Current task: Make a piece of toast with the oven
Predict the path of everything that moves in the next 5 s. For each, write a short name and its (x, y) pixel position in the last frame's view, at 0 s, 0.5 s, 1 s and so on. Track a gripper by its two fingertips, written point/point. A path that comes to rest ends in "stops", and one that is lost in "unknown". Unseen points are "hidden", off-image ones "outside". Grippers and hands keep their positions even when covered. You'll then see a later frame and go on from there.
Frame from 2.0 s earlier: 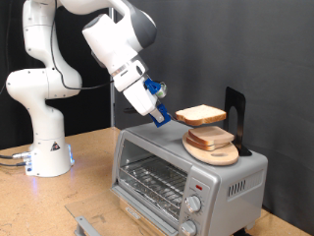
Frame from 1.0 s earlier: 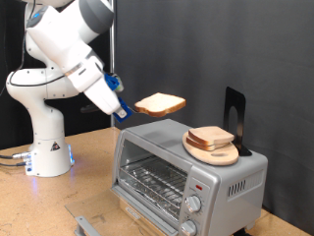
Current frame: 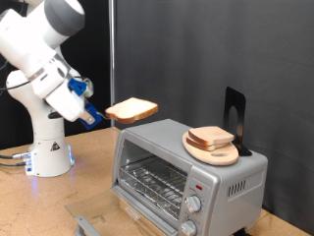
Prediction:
slice of bread: (132, 110) (105, 135) (98, 171) (99, 184) (105, 186) (117, 184) (127, 182) (136, 181) (144, 178) (149, 176) (153, 175)
spatula with blue grip block: (92, 116) (65, 138) (57, 170) (59, 183) (64, 185) (78, 183) (90, 181) (101, 180) (111, 177) (117, 174) (122, 172)
gripper: (92, 120)/(92, 116) (64, 144)/(66, 138) (57, 176)/(59, 169) (57, 189)/(58, 181) (65, 191)/(66, 184) (76, 189)/(76, 182) (89, 187)/(88, 181) (101, 186)/(99, 180) (109, 181)/(107, 176) (115, 178)/(112, 173) (120, 177)/(117, 173)

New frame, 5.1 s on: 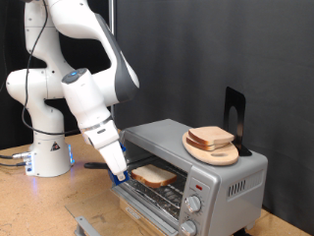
slice of bread: (154, 176) (147, 176) (148, 176) (154, 174) (160, 173) (159, 175) (154, 179) (150, 184) (154, 182) (161, 180) (166, 178)
spatula with blue grip block: (122, 173) (114, 178) (114, 177) (119, 173) (125, 168) (120, 169) (109, 174) (98, 179) (102, 177) (111, 175) (118, 173)
gripper: (121, 177)/(118, 173) (112, 184)/(109, 179) (111, 182)/(108, 177) (118, 175)/(114, 171) (125, 170)/(121, 167) (124, 175)/(119, 172) (111, 182)/(106, 179) (96, 185)/(91, 182) (100, 181)/(96, 178) (110, 179)/(106, 175) (118, 178)/(113, 174)

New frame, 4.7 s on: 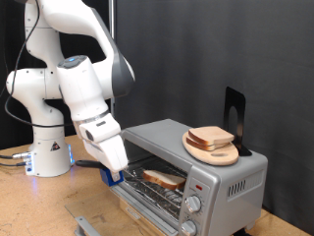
spatula with blue grip block: (115, 174) (119, 173) (110, 173) (97, 171) (89, 163) (83, 154) (77, 144) (93, 130) (116, 114) (137, 100) (155, 91)
gripper: (114, 178)/(109, 174) (121, 177)/(116, 173) (112, 178)/(107, 174) (93, 178)/(89, 173) (91, 172)/(88, 168) (75, 166)/(73, 161) (74, 148)/(72, 144) (91, 136)/(89, 131) (114, 118)/(111, 114) (137, 103)/(134, 100) (155, 92)/(151, 90)

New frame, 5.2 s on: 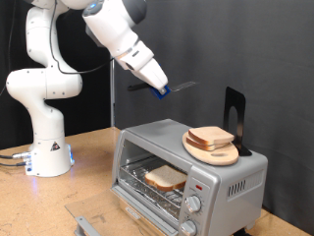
spatula with blue grip block: (161, 89) (159, 103) (156, 113) (156, 117) (157, 121) (158, 124) stops
gripper: (161, 92)/(158, 90) (159, 106)/(156, 103) (153, 116)/(151, 113) (153, 126)/(150, 123) (154, 128)/(149, 122) (154, 129)/(148, 122) (156, 127)/(148, 121) (156, 125)/(149, 119) (157, 126)/(149, 123) (158, 125)/(150, 122) (157, 111)/(149, 107)

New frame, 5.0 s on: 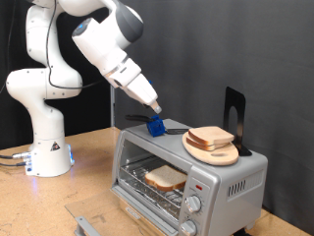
gripper: (157, 111)/(149, 107) (151, 105)/(143, 99) (130, 100)/(125, 95) (122, 107)/(124, 92) (114, 109)/(120, 90) (102, 106)/(111, 84) (96, 112)/(106, 90) (76, 122)/(85, 98) (59, 154)/(75, 132) (47, 156)/(60, 131) (32, 188)/(48, 162)

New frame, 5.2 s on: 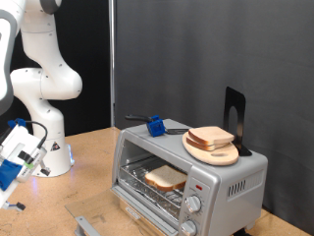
glass oven door: (116, 221) (116, 221) (116, 221) (116, 221) (116, 221) (116, 221) (117, 217) (119, 212) (122, 205) (127, 196) (132, 190)
gripper: (26, 204)/(45, 178) (34, 185)/(46, 158) (35, 189)/(45, 161) (42, 193)/(49, 166) (53, 209)/(62, 184) (64, 215)/(73, 192) (76, 210)/(84, 188) (81, 199)/(87, 176) (80, 179)/(84, 155) (90, 163)/(92, 138) (102, 150)/(103, 125)

